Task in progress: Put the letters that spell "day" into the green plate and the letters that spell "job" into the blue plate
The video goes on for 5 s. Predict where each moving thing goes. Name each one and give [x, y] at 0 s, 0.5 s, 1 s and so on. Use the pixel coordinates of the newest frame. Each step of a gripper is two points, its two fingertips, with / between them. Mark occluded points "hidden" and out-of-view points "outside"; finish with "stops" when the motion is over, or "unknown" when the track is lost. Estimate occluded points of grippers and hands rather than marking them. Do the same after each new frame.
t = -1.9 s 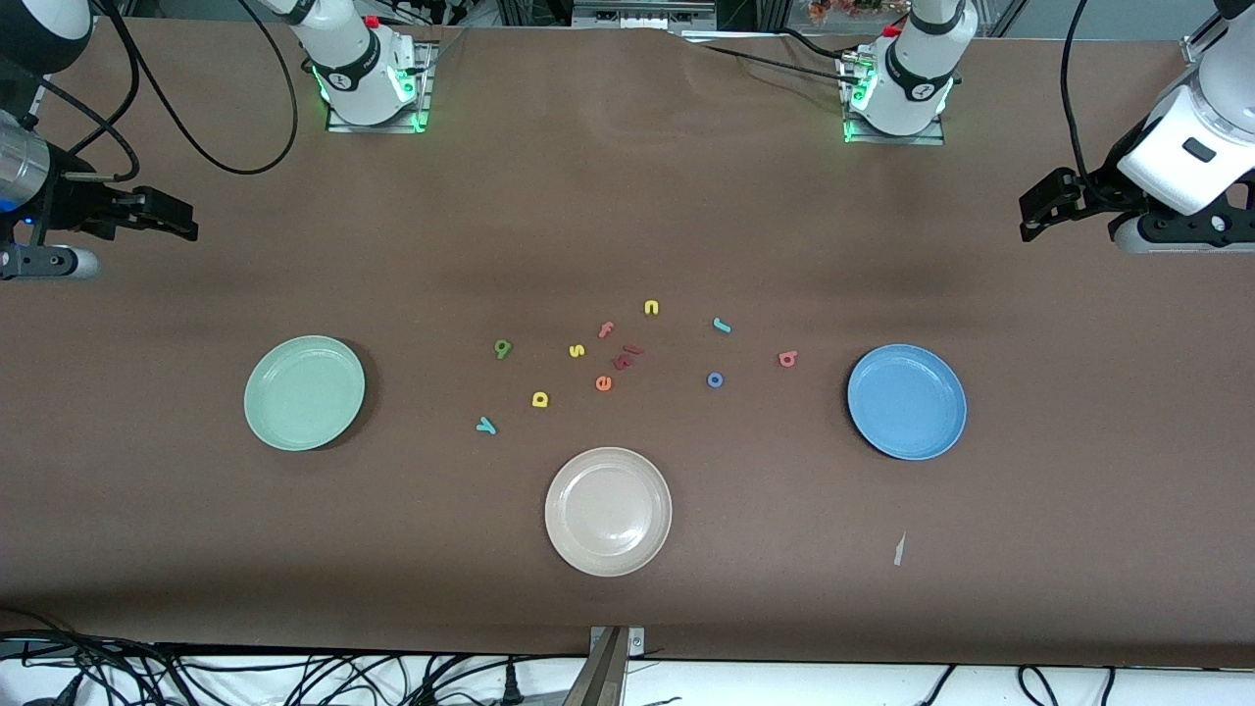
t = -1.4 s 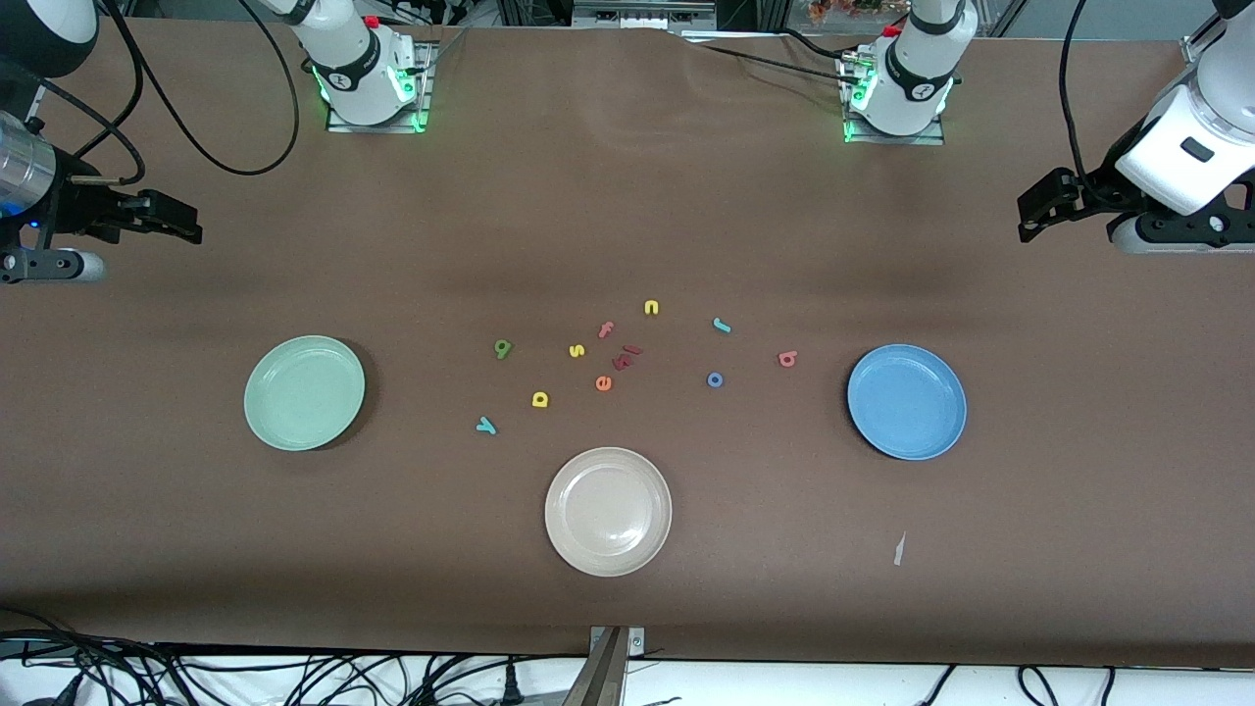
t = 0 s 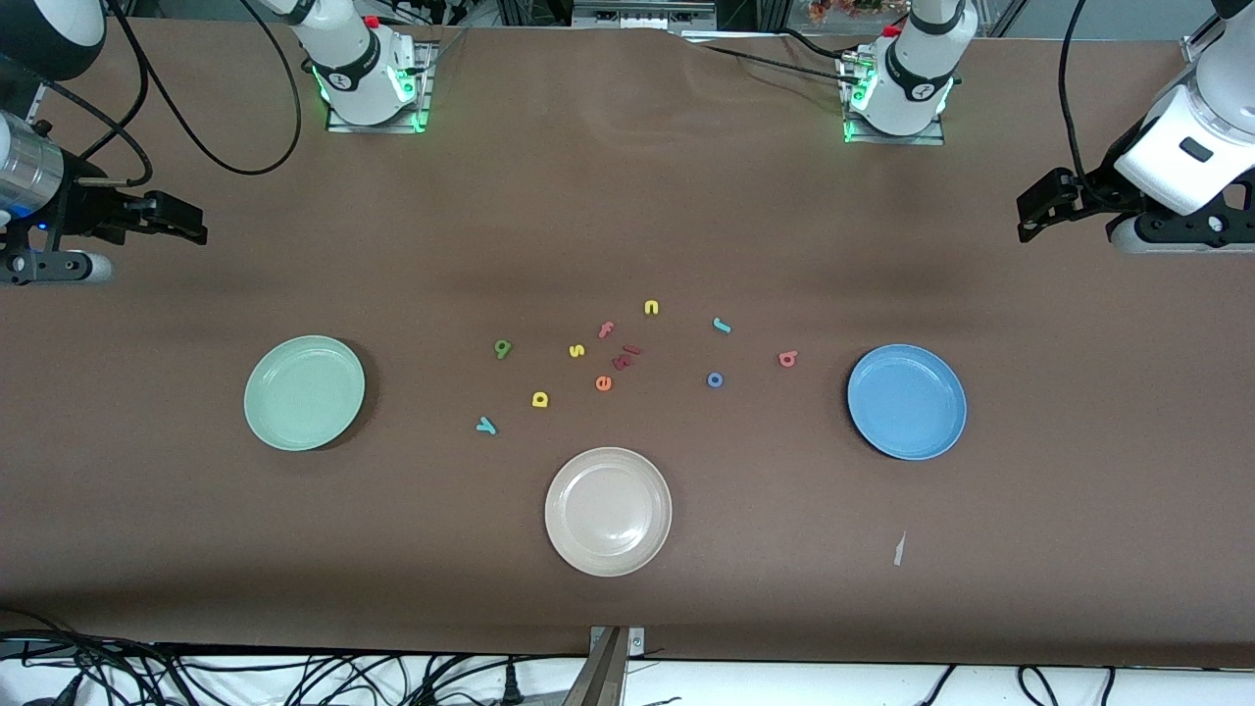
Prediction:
robot's left gripper: [1021, 235]/[1101, 234] [1021, 235]/[1101, 234] [1021, 235]/[1101, 234] [1022, 235]/[1102, 234] [1022, 235]/[1102, 234] [1022, 235]/[1102, 234] [1022, 235]/[1102, 234] [1022, 235]/[1102, 234] [1005, 235]/[1081, 236] [944, 265]/[1018, 272] [862, 306]/[926, 317]
robot's right gripper: [127, 238]/[201, 238] [127, 238]/[201, 238] [129, 239]/[203, 238] [129, 239]/[204, 239] [129, 239]/[204, 239] [129, 239]/[204, 239] [129, 239]/[204, 239] [129, 239]/[204, 239] [129, 241]/[203, 240] [192, 274]/[263, 267] [321, 330]/[383, 334]

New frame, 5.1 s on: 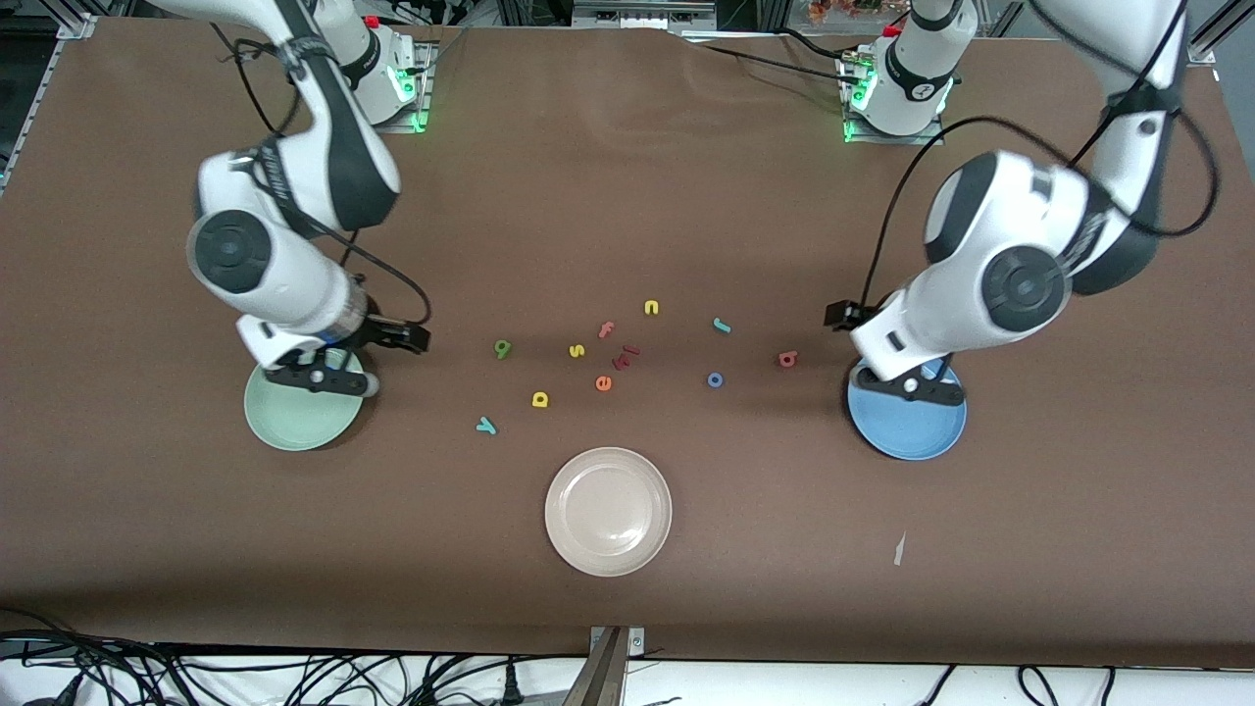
robot's left gripper: [838, 324]/[899, 335] [778, 368]/[831, 371] [760, 353]/[809, 352] [763, 347]/[809, 347] [768, 351]/[804, 351] [774, 354]/[808, 356] [779, 355]/[799, 356] [780, 359]/[799, 360] [849, 372]/[869, 376] [910, 381]/[929, 386] [890, 377]/[927, 388]
robot's right gripper: [355, 339]/[414, 348] [437, 339]/[487, 358] [460, 338]/[503, 362] [479, 338]/[521, 362] [489, 342]/[520, 360] [499, 349]/[511, 356] [430, 358]/[444, 363] [333, 368]/[348, 369] [285, 374]/[312, 372] [363, 388]/[415, 374] [420, 420]/[465, 393]

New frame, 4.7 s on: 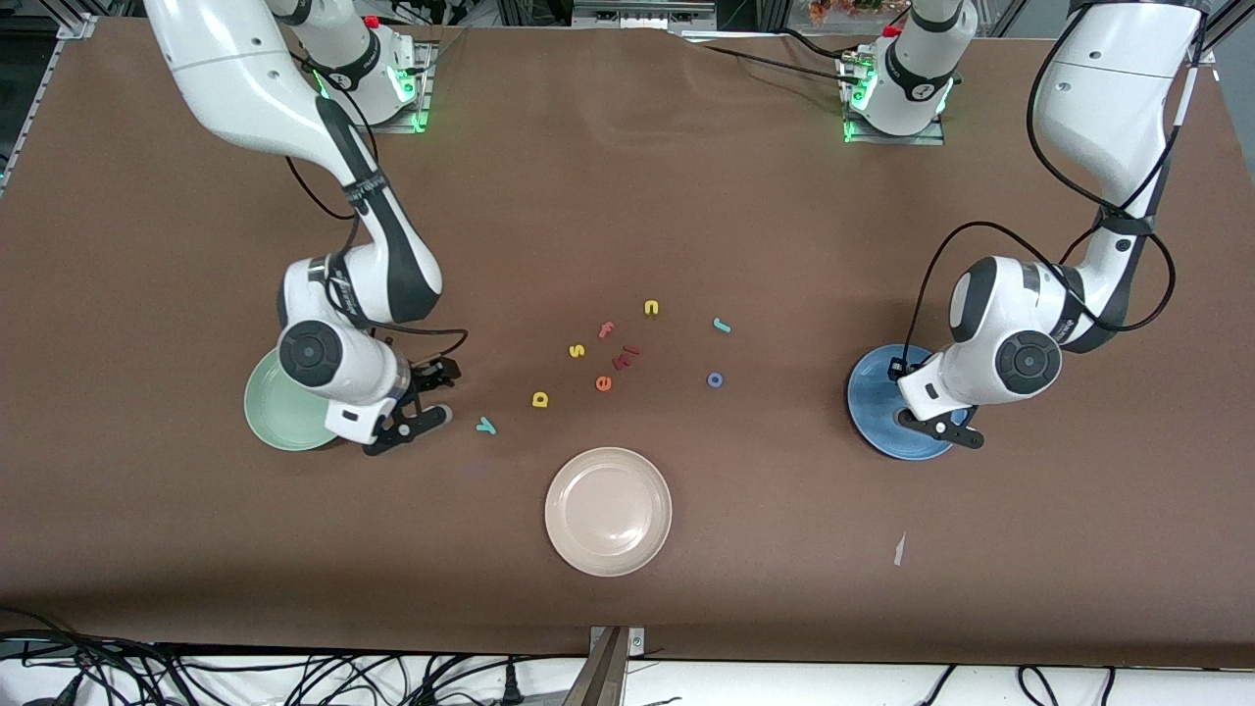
robot's left gripper: [898, 379]/[919, 386] [874, 377]/[924, 393] [814, 399]/[869, 406] [746, 372]/[798, 362] [710, 383]/[753, 359] [686, 371]/[728, 346] [696, 377]/[720, 364] [696, 382]/[715, 372] [705, 385]/[718, 379] [768, 386]/[783, 382] [885, 397]/[901, 397]
robot's right gripper: [399, 406]/[447, 383] [438, 426]/[482, 396] [456, 437]/[493, 400] [467, 444]/[497, 404] [480, 437]/[489, 425] [464, 434]/[473, 423] [354, 414]/[366, 404] [275, 393]/[289, 386] [283, 383]/[301, 376] [323, 385]/[377, 372] [414, 390]/[466, 393]

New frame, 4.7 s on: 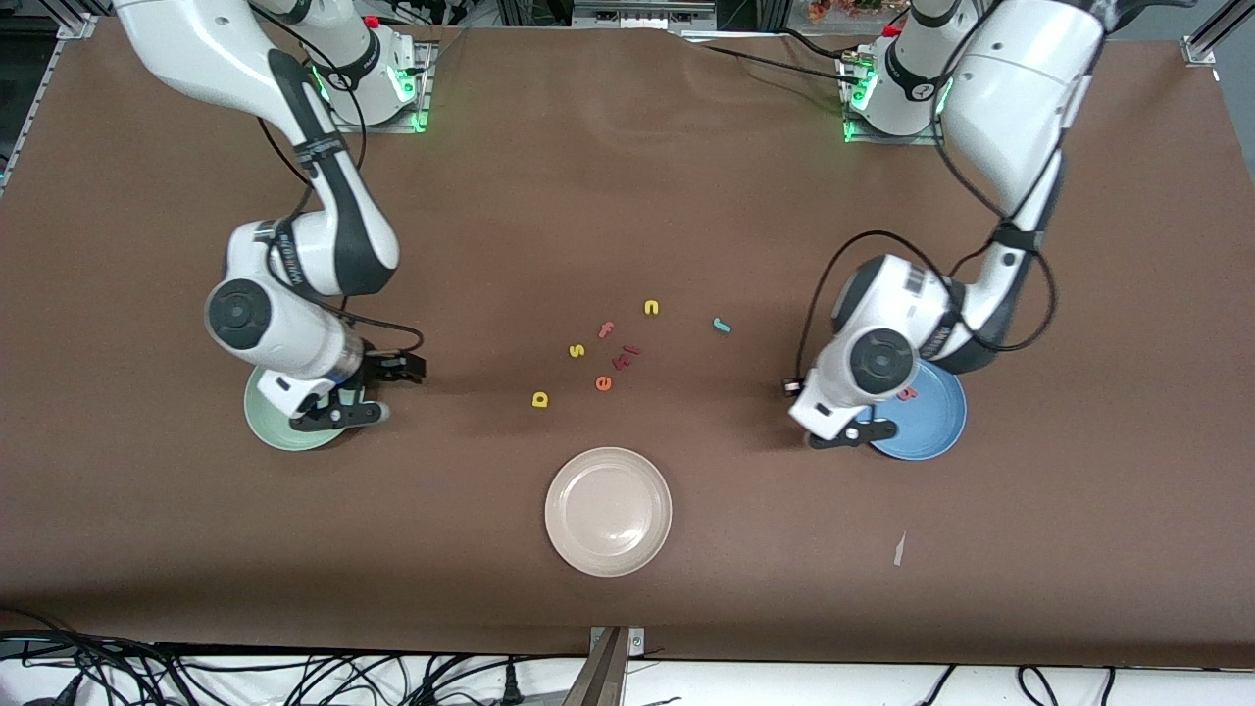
yellow letter a: [539, 400] hidden hidden hidden hidden hidden hidden hidden hidden hidden [343, 386]
robot's left gripper: [803, 387]/[818, 384] [900, 394]/[915, 395] [882, 392]/[897, 393] [868, 392]/[911, 395] [880, 404]/[935, 407] [885, 383]/[945, 377] [796, 359]/[844, 333] [734, 353]/[768, 321] [714, 333]/[736, 307] stops
robot's right gripper: [359, 385]/[412, 378] [441, 391]/[493, 398] [487, 393]/[537, 402] [507, 398]/[557, 406] [515, 404]/[547, 409] [528, 401]/[548, 404] [529, 402]/[544, 404] [480, 400]/[496, 402] [364, 394]/[381, 393] [318, 383]/[334, 381] [304, 385]/[345, 376]

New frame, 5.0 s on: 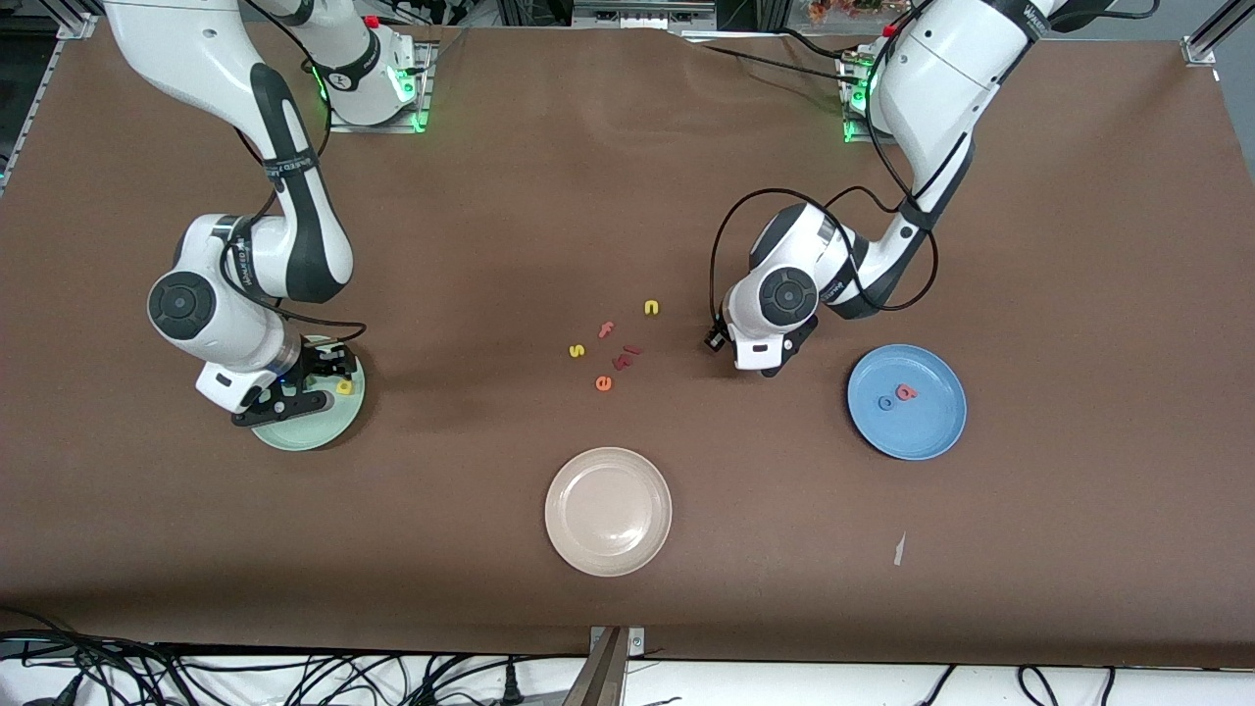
robot's left gripper: [713, 330]/[728, 311] [715, 325]/[720, 319] [716, 327]/[720, 322] [765, 335]/[769, 331] [863, 362]/[868, 359] [931, 373]/[937, 371] [924, 377]/[933, 374] [915, 392]/[958, 375] [939, 378]/[1000, 365] [963, 326]/[1037, 326] [1020, 300]/[1096, 305]
robot's right gripper: [305, 385]/[345, 376] [297, 381]/[353, 372] [317, 350]/[374, 350] [303, 344]/[366, 347] [211, 325]/[281, 321] [150, 248]/[221, 247] [127, 242]/[201, 241] [124, 258]/[199, 257] stops

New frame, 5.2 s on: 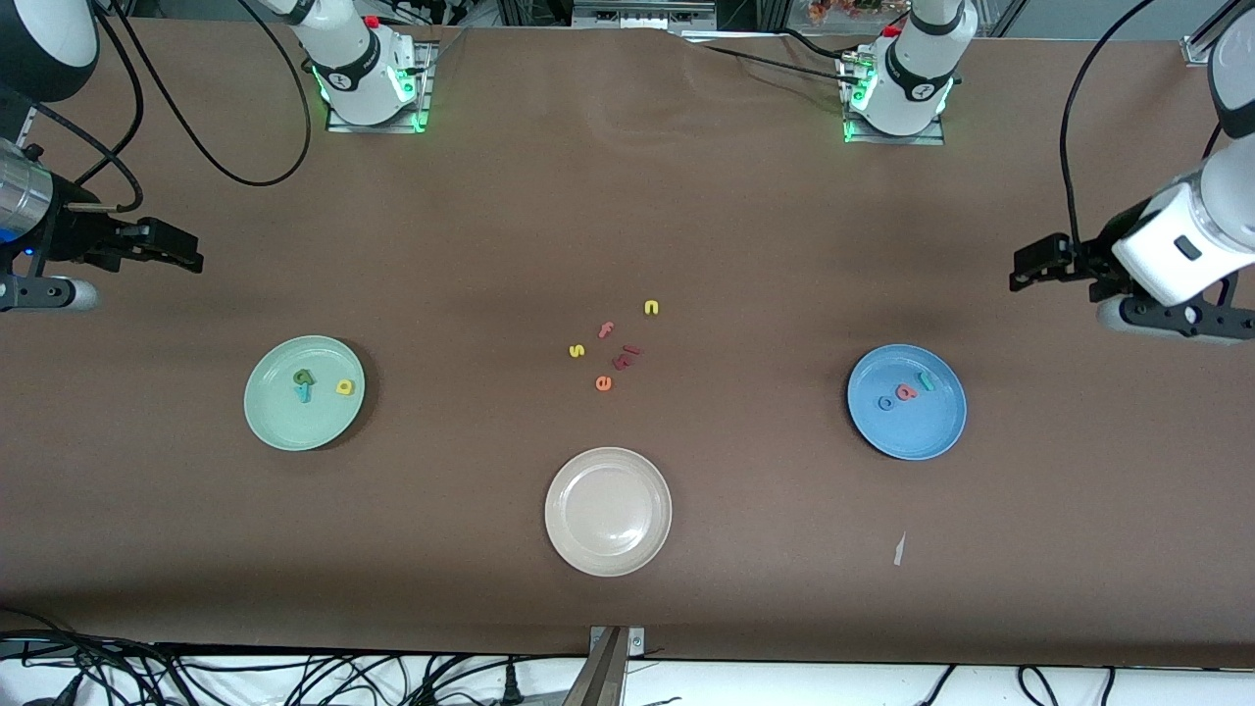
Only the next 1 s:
robot's left gripper: [1012, 281]/[1085, 291] [992, 222]/[1066, 238] [990, 221]/[1066, 238]

